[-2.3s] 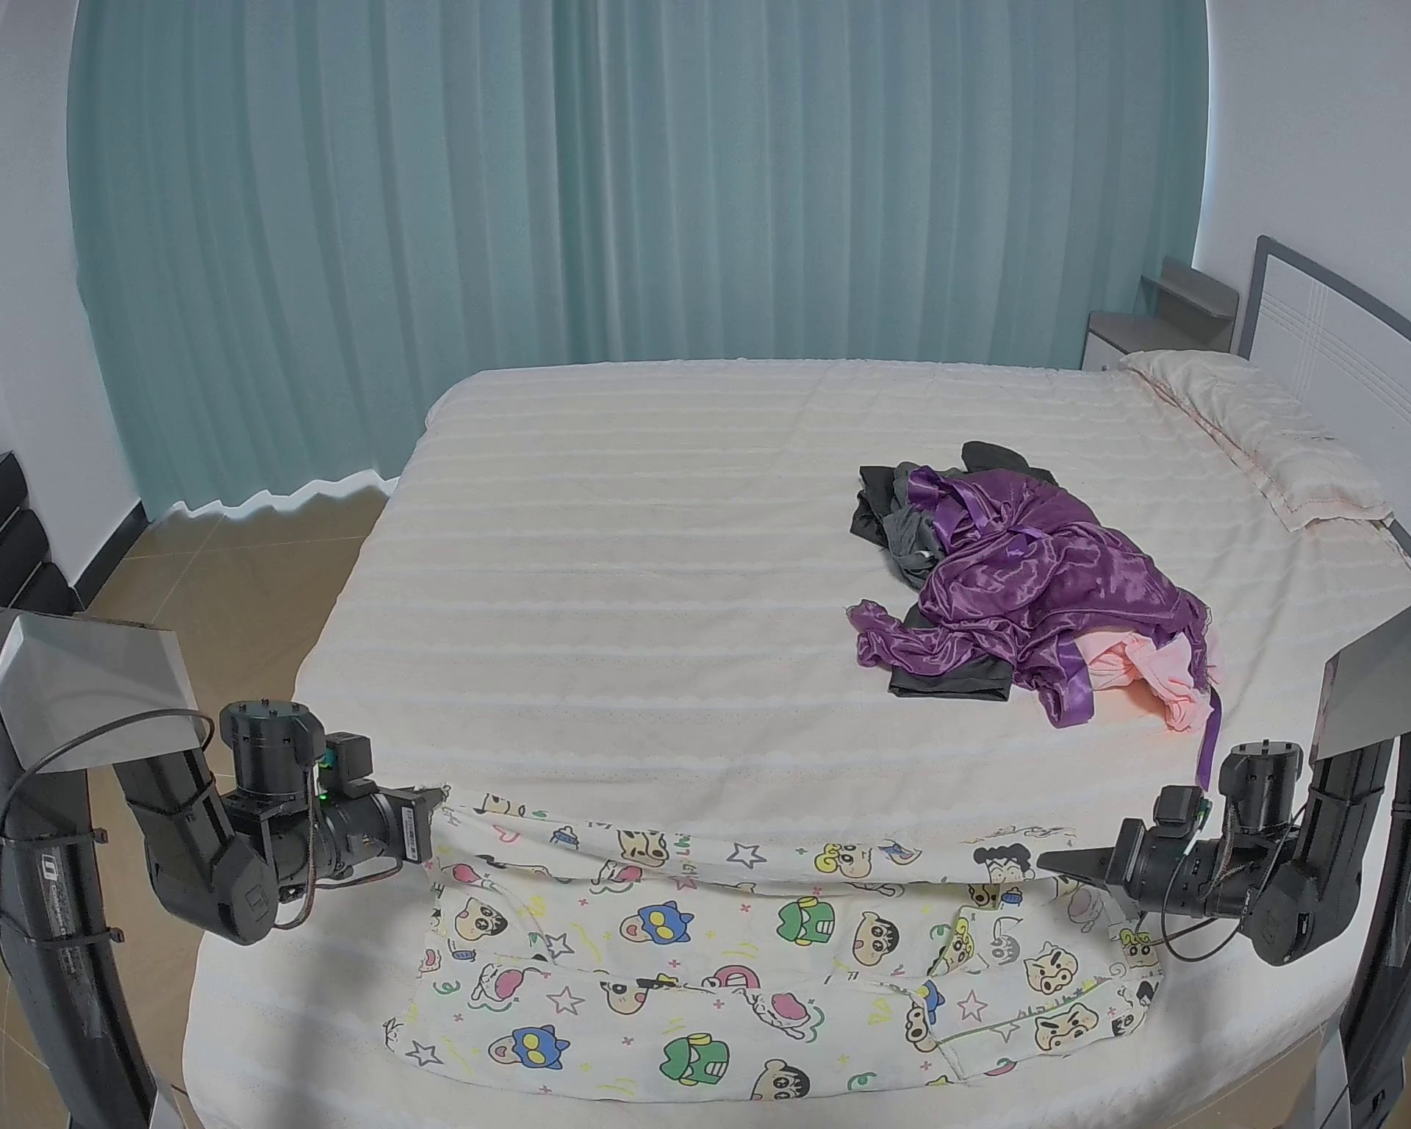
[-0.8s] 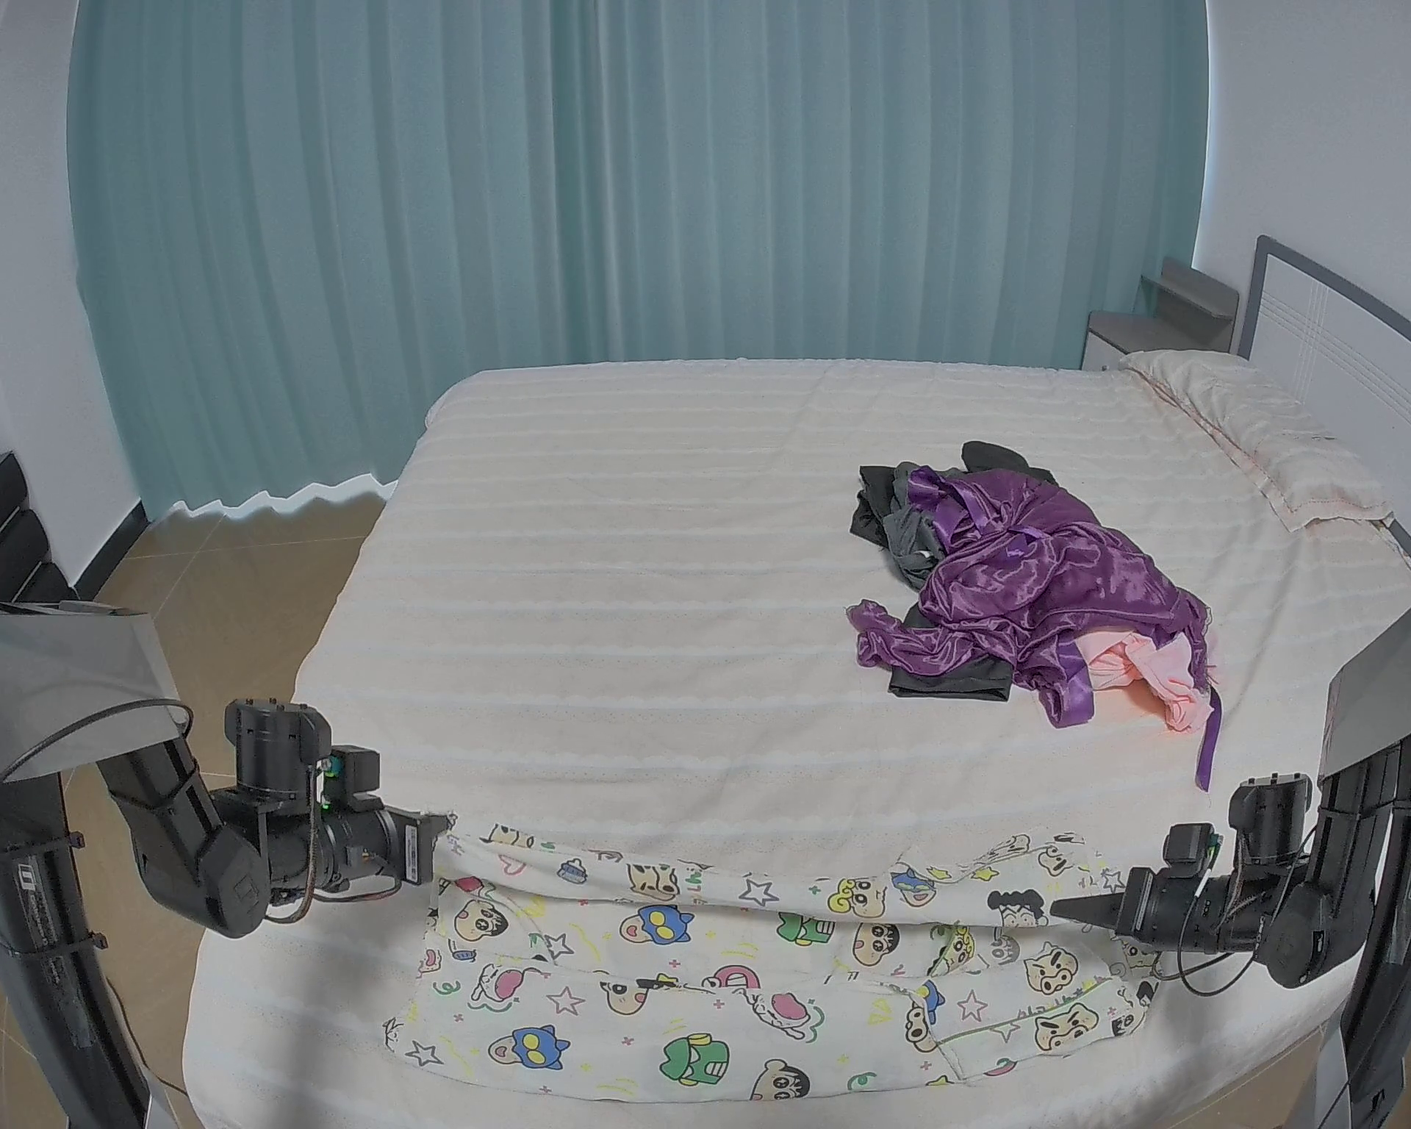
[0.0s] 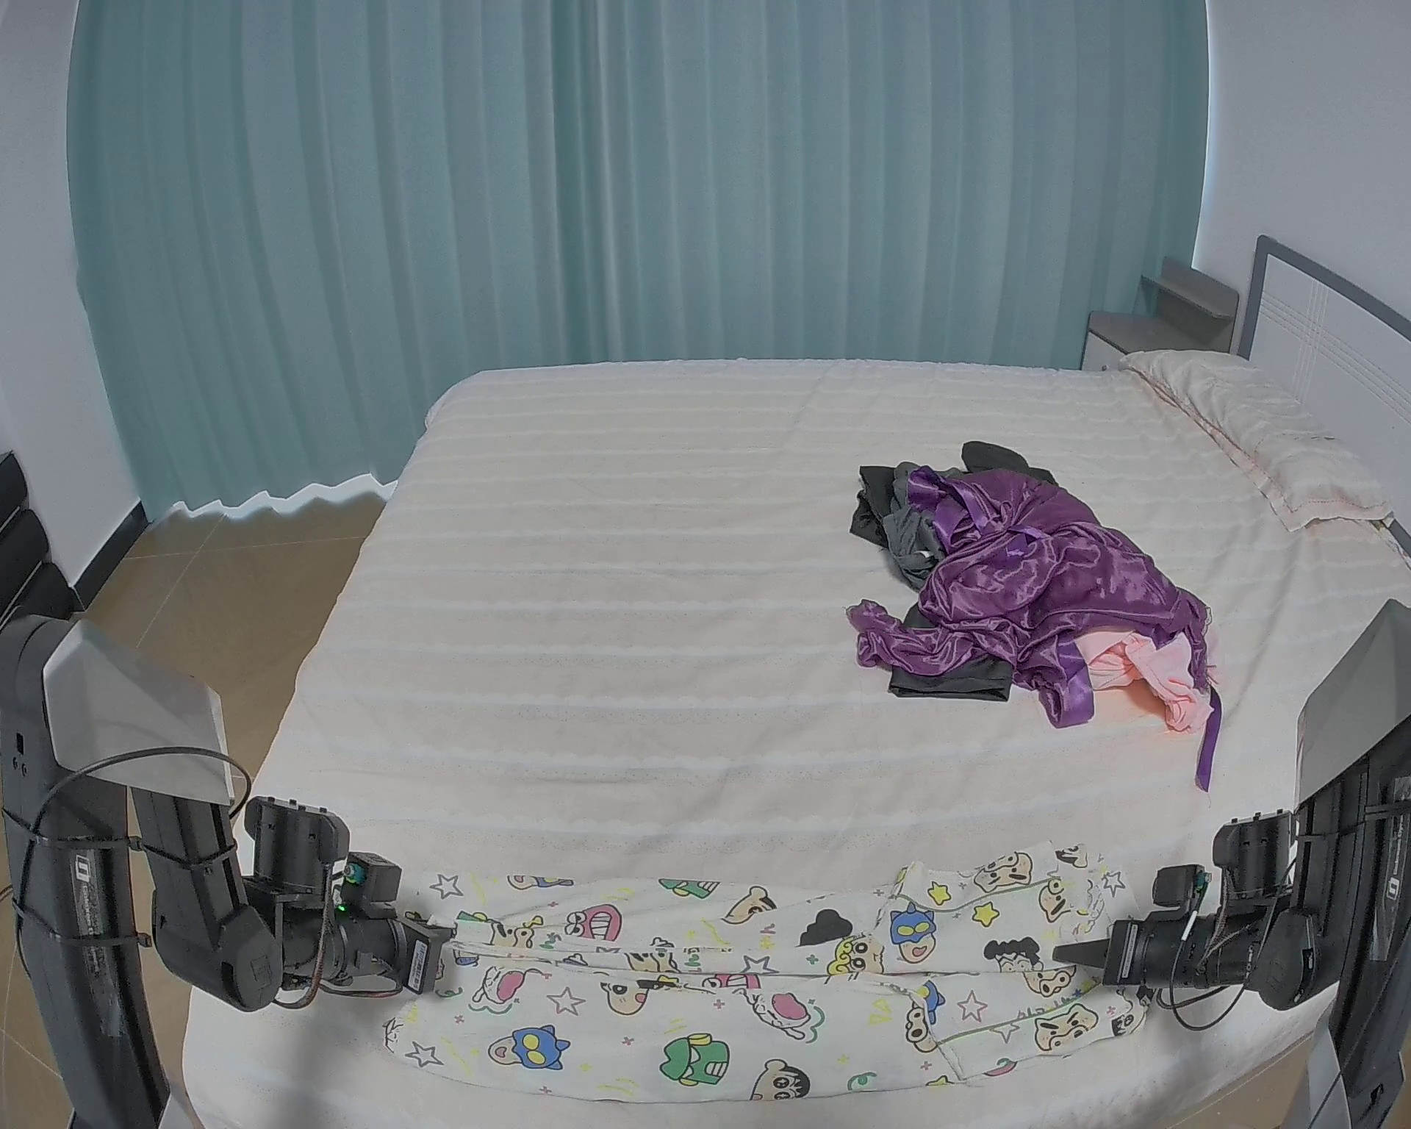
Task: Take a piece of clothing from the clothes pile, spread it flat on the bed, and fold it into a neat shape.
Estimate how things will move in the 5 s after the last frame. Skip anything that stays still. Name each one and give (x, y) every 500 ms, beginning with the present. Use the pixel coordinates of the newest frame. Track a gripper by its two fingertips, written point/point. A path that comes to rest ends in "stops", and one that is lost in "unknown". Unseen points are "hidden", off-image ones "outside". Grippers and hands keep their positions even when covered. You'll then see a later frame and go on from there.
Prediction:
robot's left gripper: (439, 933)/(443, 936) (383, 918)/(467, 954) (383, 912)/(444, 879) (400, 902)/(443, 856) (402, 921)/(447, 877) (385, 904)/(437, 859) (420, 906)/(487, 876) (424, 900)/(493, 877) (435, 885)/(438, 884) (421, 843)/(425, 842) (386, 873)/(454, 869)
robot's right gripper: (1060, 951)/(1062, 951) (1045, 932)/(1097, 941) (1051, 903)/(1102, 919) (1038, 915)/(1049, 918) (1074, 918)/(1076, 919) (1050, 922)/(1101, 936) (1059, 906)/(1109, 921) stops

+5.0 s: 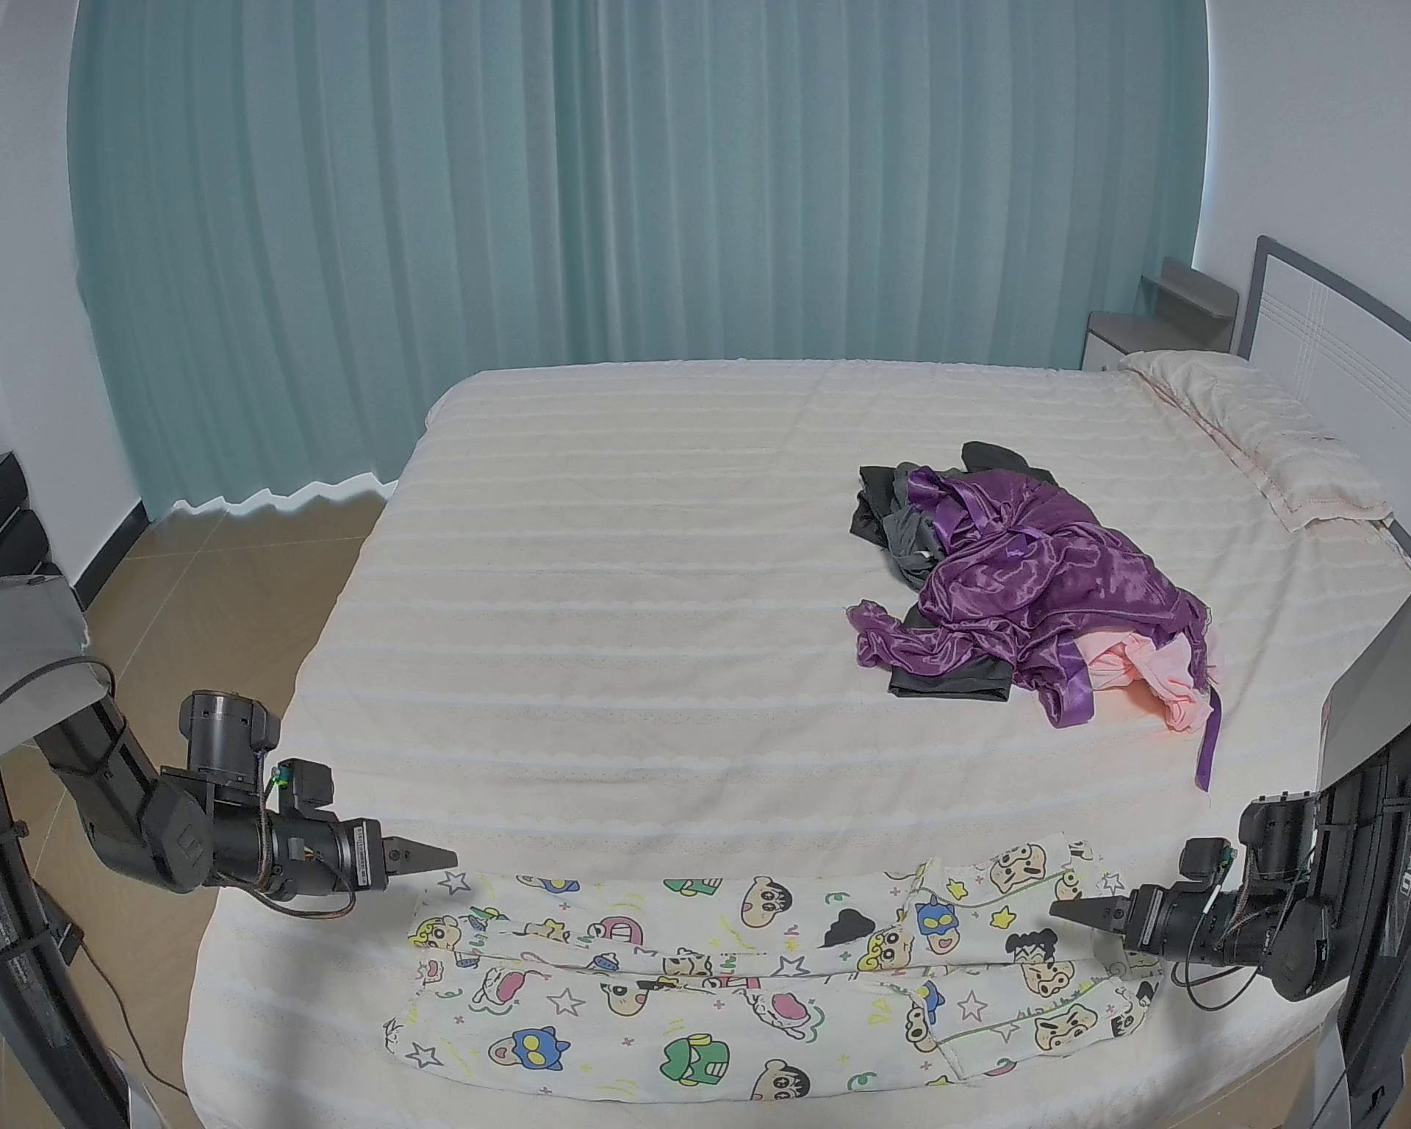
robot's left gripper: (386, 873)/(454, 869) (399, 884)/(455, 888) (426, 896)/(486, 908) (449, 908)/(468, 913) (445, 883)/(448, 883) (438, 843)/(441, 843) (434, 843)/(437, 844) (397, 869)/(463, 876) (405, 851)/(477, 845) (494, 834)/(584, 825) (512, 961)/(613, 959)

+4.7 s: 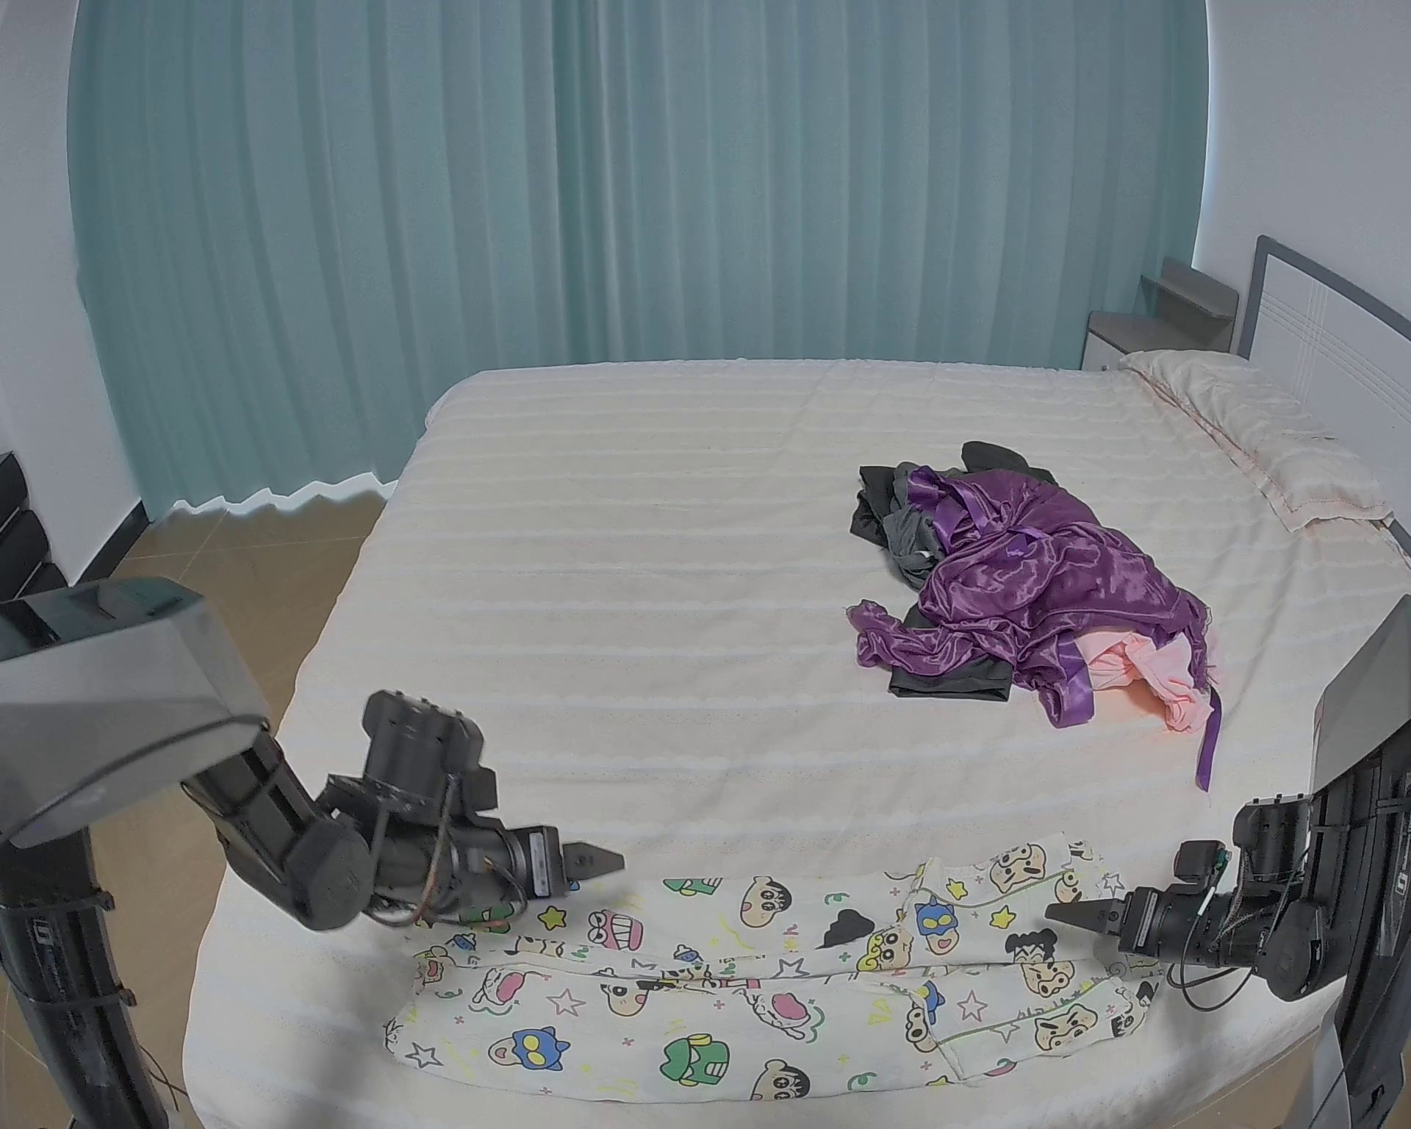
white cartoon-print garment: (765, 979) (765, 979) (765, 979) (765, 979) (768, 979) (772, 979) (772, 979) (772, 979) (750, 976) (695, 967) (645, 957)
robot's left gripper: (523, 892)/(620, 883) (484, 971)/(588, 972) (449, 988)/(553, 985) (425, 953)/(503, 908) (404, 941)/(468, 888) (394, 937)/(460, 886) (392, 944)/(473, 919) (425, 969)/(522, 964) (470, 974)/(476, 973) (392, 933)/(398, 933) (263, 842)/(267, 841)
robot's right gripper: (1052, 911)/(1102, 925) (1052, 911)/(1102, 926) (1063, 891)/(1112, 907) (1056, 883)/(1107, 900) (1061, 907)/(1064, 908) (1077, 910)/(1083, 912) (1063, 894)/(1115, 915) (1073, 876)/(1123, 899) (1076, 871)/(1126, 893) stops

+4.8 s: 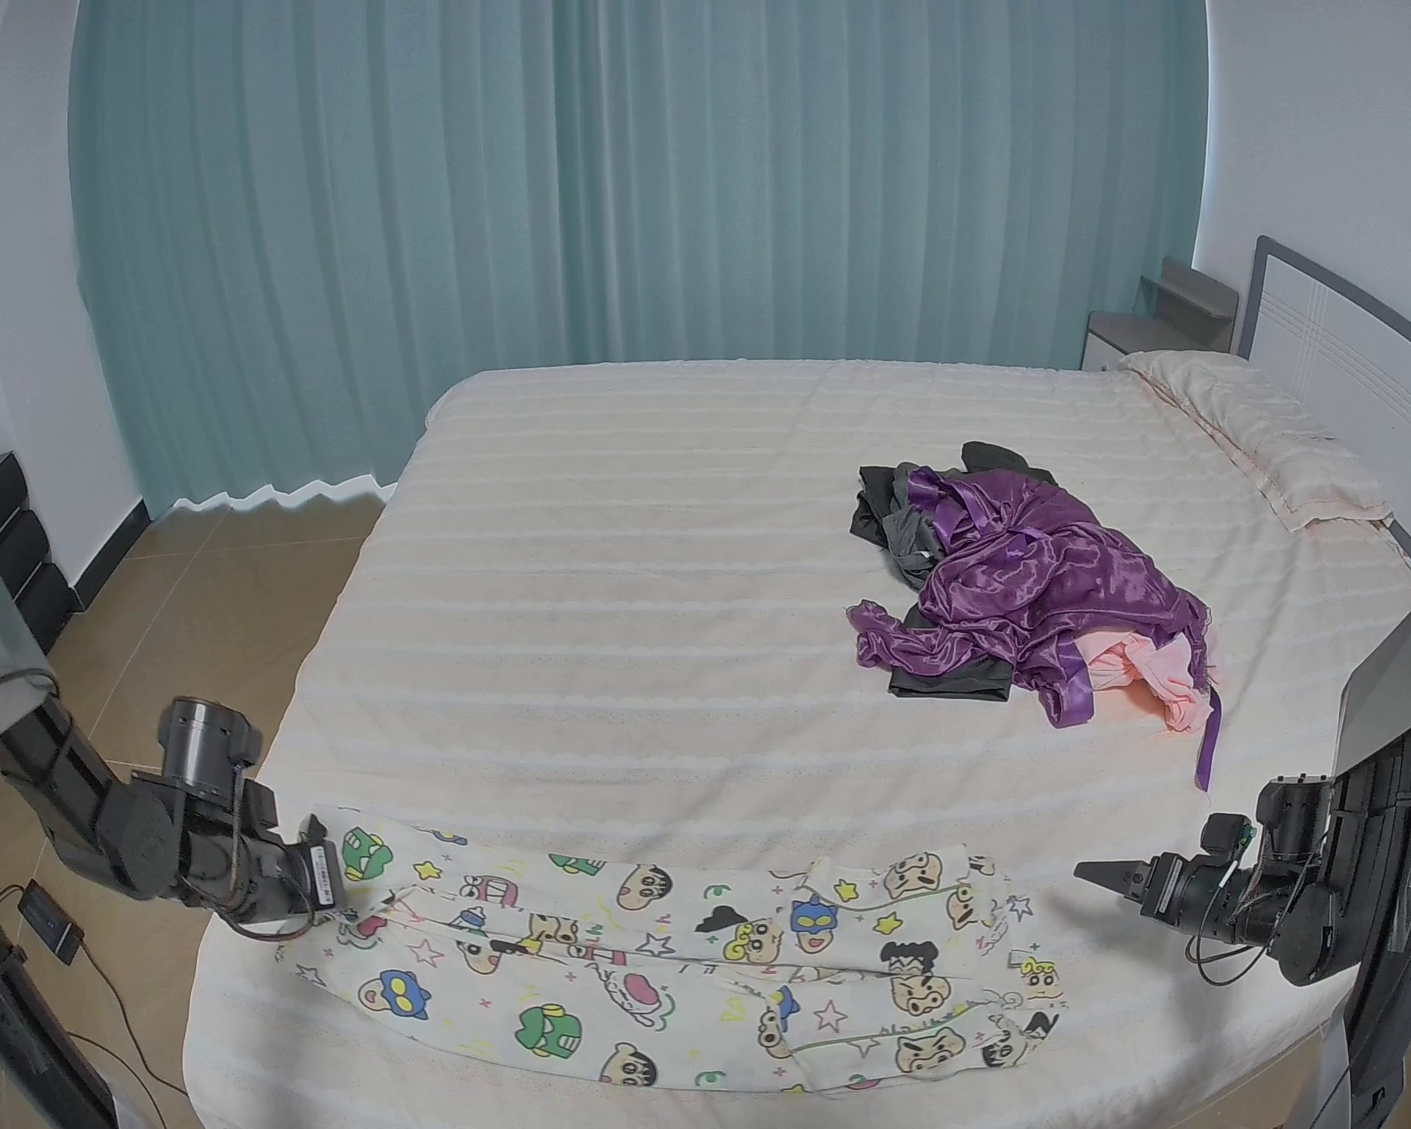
white cartoon-print garment: (661, 961) (620, 950) (578, 939) (629, 947) (681, 954) (732, 961) (732, 944) (732, 926) (732, 909) stops
robot's left gripper: (319, 889)/(325, 889) (224, 810)/(229, 808) (342, 818)/(349, 817) (628, 888)/(637, 887) (790, 924)/(799, 923) (779, 915)/(877, 902) (687, 904)/(832, 869) (549, 962)/(649, 905) (530, 974)/(610, 913) (527, 998)/(607, 941) (528, 1004)/(607, 949)
robot's right gripper: (1081, 868)/(1129, 892) (1083, 868)/(1130, 892) (1082, 868)/(1130, 892) (1082, 867)/(1130, 891) (1078, 871)/(1127, 894) (1077, 872)/(1126, 895) (1072, 875)/(1121, 898) (980, 849)/(1038, 878) (814, 788)/(877, 819) (757, 912)/(823, 926) (818, 1042)/(869, 1018)

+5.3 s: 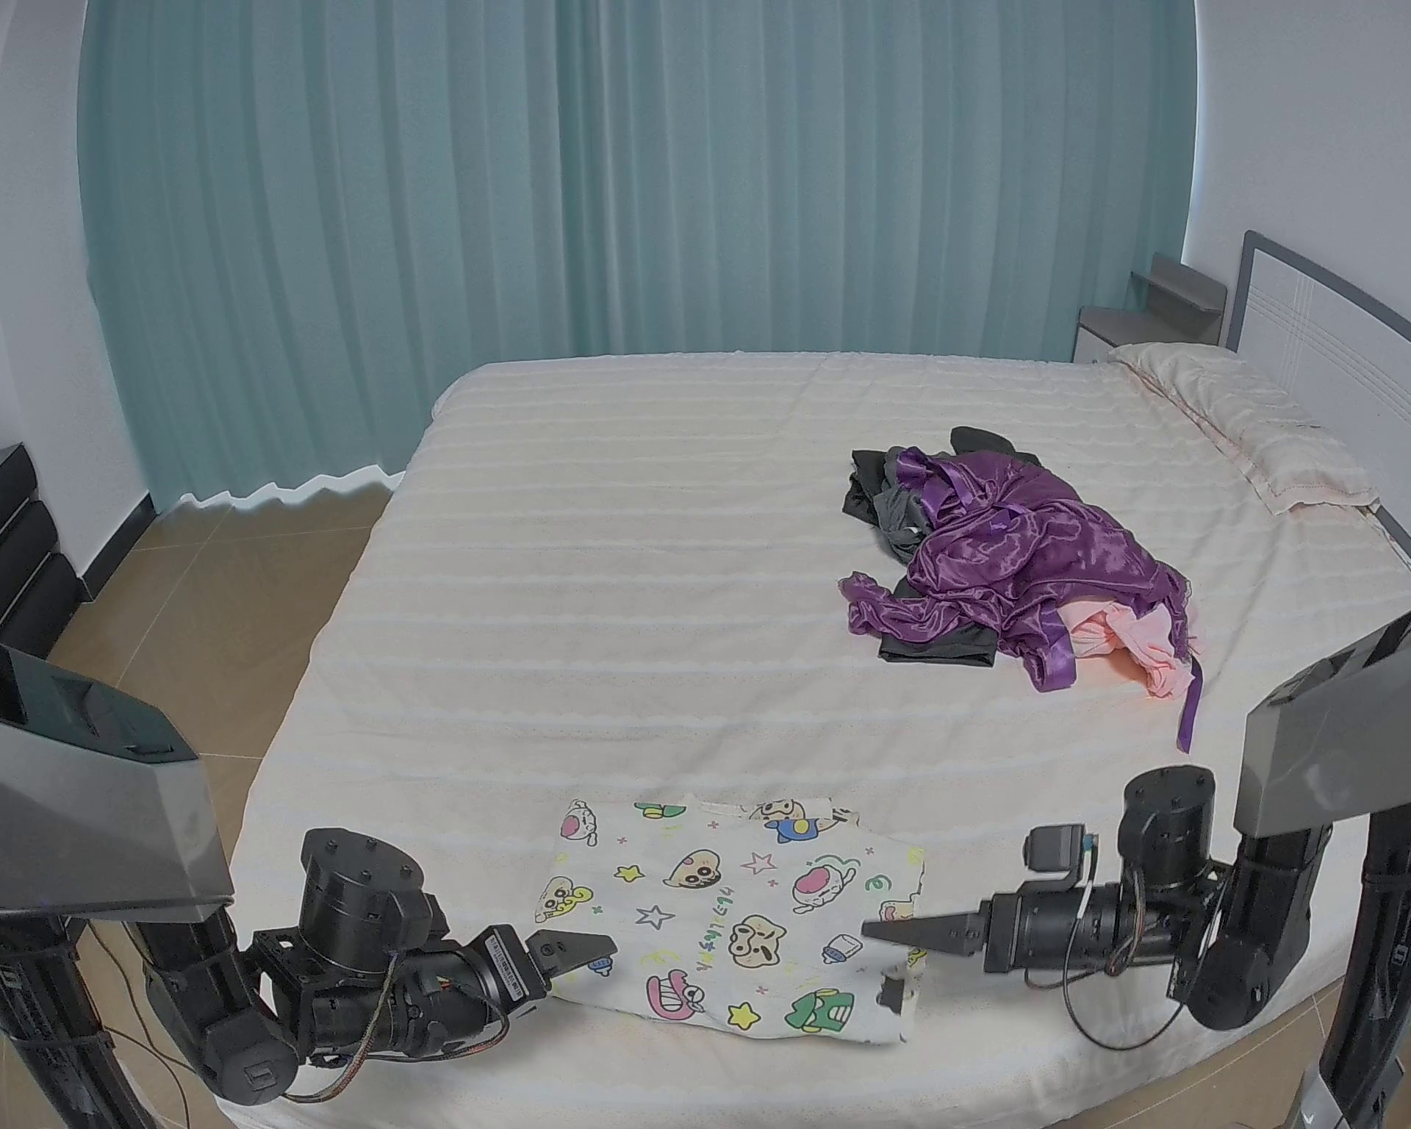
robot's left gripper: (530, 1004)/(608, 950) (528, 1013)/(607, 962) (530, 1012)/(609, 961) (530, 1013)/(610, 962) (530, 1013)/(610, 962) (530, 1012)/(610, 962) (529, 1014)/(609, 964) (528, 1015)/(608, 965) (530, 1013)/(610, 962) (529, 997)/(608, 945) (520, 903)/(610, 881)
robot's right gripper: (876, 905)/(921, 906) (895, 838)/(941, 859) (864, 833)/(920, 855) (886, 843)/(890, 844) (899, 795)/(902, 797) (885, 776)/(935, 799) (866, 909)/(933, 915) (860, 967)/(921, 964) (929, 987)/(932, 986) (895, 964)/(964, 944) (877, 919)/(950, 909)

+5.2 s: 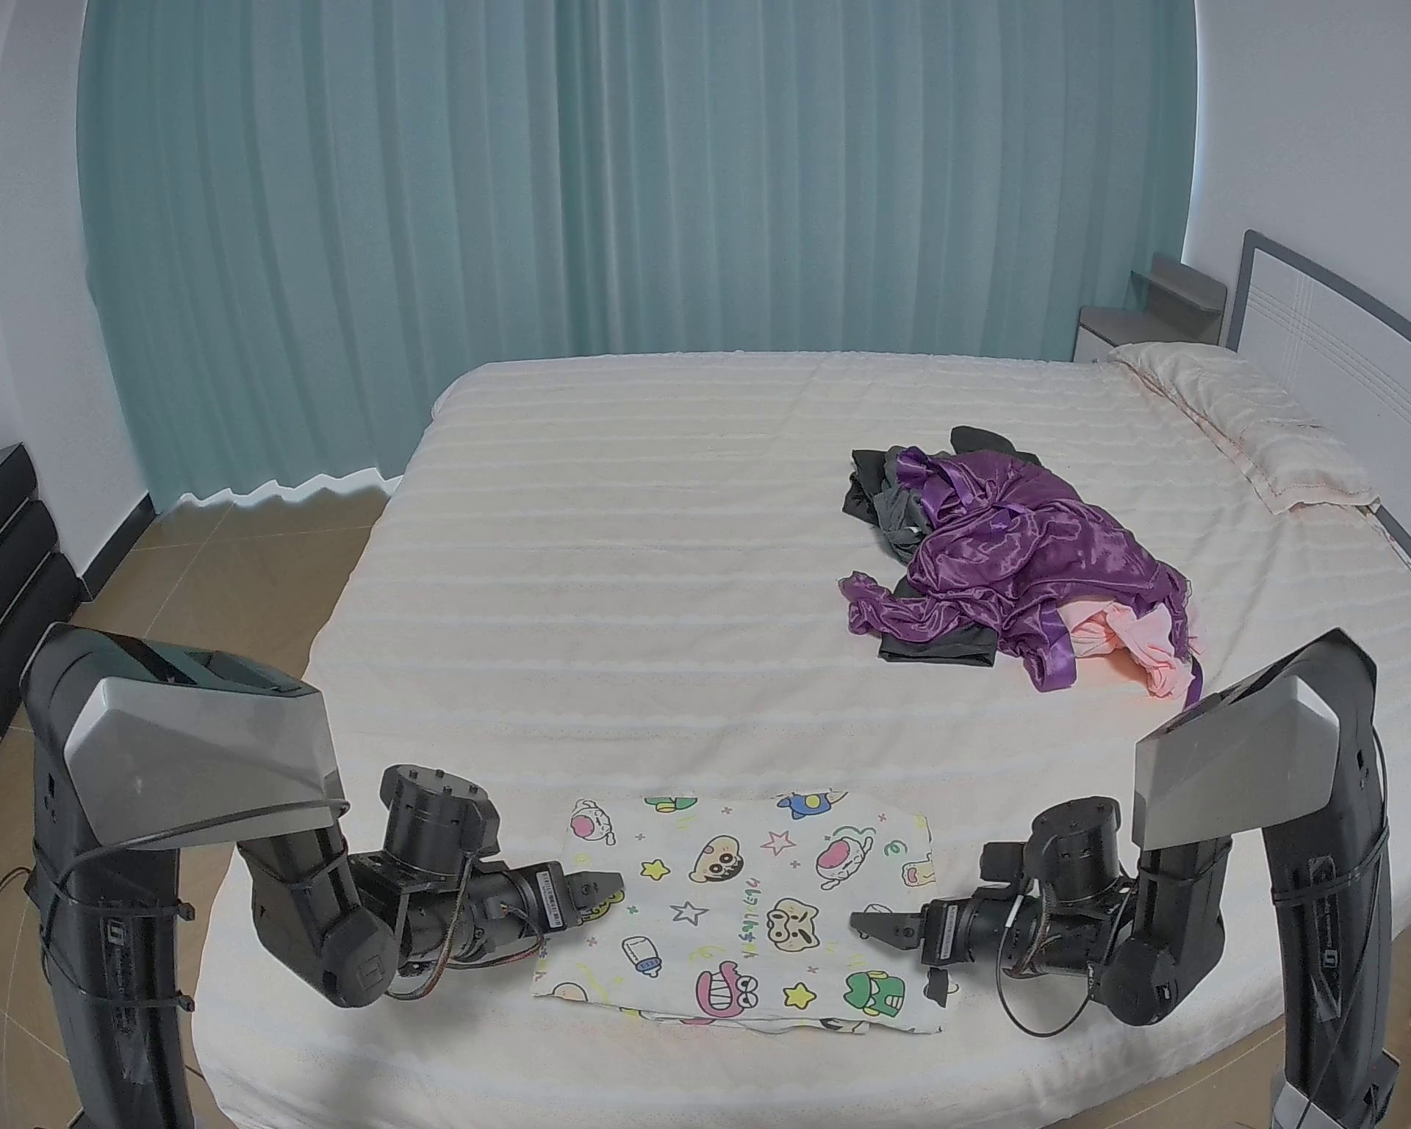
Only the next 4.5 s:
robot's left gripper: (528, 898)/(618, 880) (571, 901)/(661, 884) (630, 887)/(637, 884) (626, 874)/(633, 870) (623, 871)/(630, 867) (627, 866)/(634, 862) (627, 867)/(634, 863) (627, 869)/(634, 866) (618, 879)/(625, 876) (570, 908)/(655, 864)
robot's right gripper: (847, 916)/(922, 910) (805, 908)/(875, 908) (823, 892)/(831, 892) (831, 891)/(838, 892) (841, 877)/(848, 878) (863, 865)/(869, 867) (871, 857)/(878, 859) (877, 852)/(884, 854) (885, 847)/(892, 849) (892, 836)/(957, 852)

